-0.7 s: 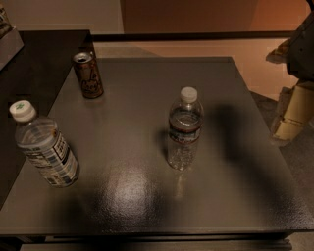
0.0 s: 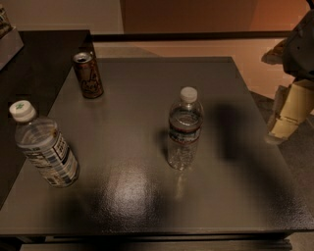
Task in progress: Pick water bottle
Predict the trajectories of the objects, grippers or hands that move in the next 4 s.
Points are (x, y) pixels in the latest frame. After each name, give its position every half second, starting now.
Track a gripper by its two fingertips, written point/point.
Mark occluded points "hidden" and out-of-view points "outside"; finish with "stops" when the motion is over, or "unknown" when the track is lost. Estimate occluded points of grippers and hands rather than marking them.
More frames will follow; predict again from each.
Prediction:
clear water bottle with red-edged label: (184, 130) (184, 130) (184, 130) (184, 130) (184, 130) (184, 128) (182, 124) (184, 98) (185, 72)
robot gripper: (271, 141)/(262, 59) (247, 145)/(238, 66) (227, 153)/(215, 75) (210, 163)/(194, 87) (198, 161)/(185, 93) (187, 150)/(180, 97) (179, 133)/(180, 103) (179, 107)/(181, 77) (180, 81)/(182, 52)

